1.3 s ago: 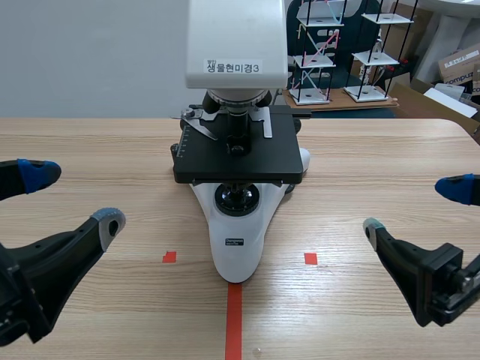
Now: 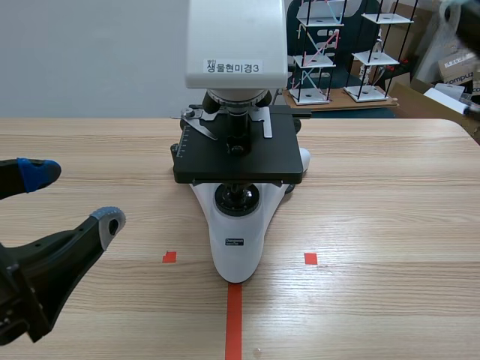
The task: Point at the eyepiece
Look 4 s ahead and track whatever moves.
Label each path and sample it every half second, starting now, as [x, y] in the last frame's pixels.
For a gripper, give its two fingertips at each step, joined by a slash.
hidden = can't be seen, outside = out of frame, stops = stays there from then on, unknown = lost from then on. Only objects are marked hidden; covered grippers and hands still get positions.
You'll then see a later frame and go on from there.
robot's right gripper: [452, 3]/[453, 3] outside outside outside stops

